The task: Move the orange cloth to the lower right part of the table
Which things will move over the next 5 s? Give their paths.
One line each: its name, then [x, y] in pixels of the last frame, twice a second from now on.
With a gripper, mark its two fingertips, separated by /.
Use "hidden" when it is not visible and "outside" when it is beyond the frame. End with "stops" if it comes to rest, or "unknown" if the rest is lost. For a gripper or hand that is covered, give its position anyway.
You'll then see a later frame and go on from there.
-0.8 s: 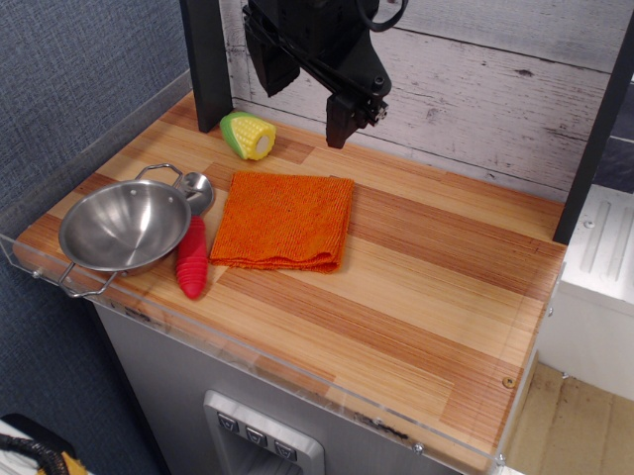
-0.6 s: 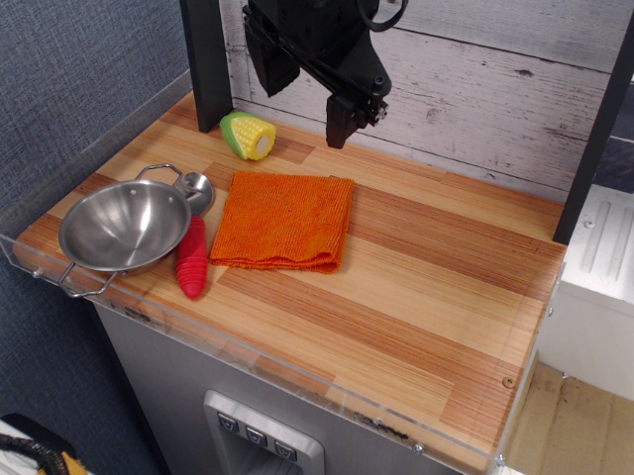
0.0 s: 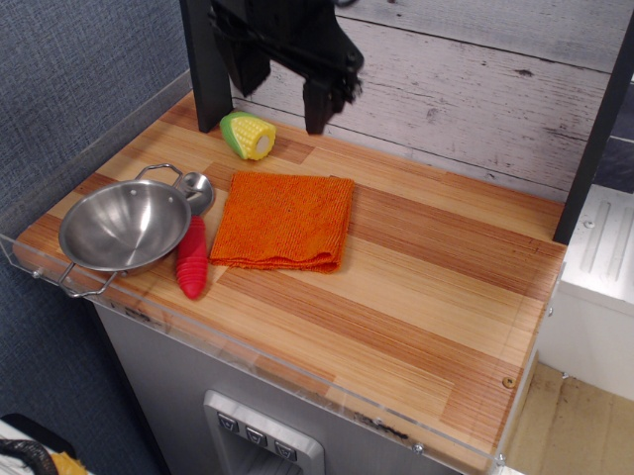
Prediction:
orange cloth: [284, 222] [284, 222] [284, 222] [284, 222] [284, 222] [284, 222] [284, 222] [287, 222] [342, 240] [386, 275] [415, 317]
black robot gripper: [247, 95]/[314, 133] [216, 76]/[289, 108] [212, 105]/[284, 133] [209, 135]/[278, 158] [210, 169]/[277, 189] [212, 206]/[276, 221] [220, 221]/[282, 236] [224, 225]/[287, 239] [279, 236]/[339, 257] [320, 263]/[380, 293] [344, 298]/[404, 338]

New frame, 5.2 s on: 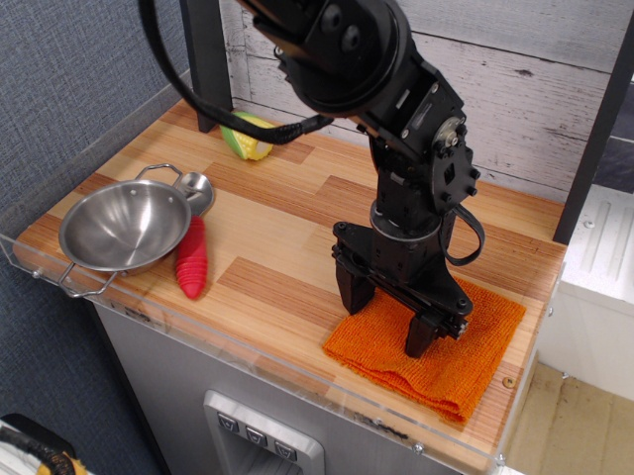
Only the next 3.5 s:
black robot gripper: [354, 313]/[413, 356] [346, 267]/[412, 308] [327, 192]/[400, 233] [286, 101]/[368, 142] [265, 84]/[349, 125] stops

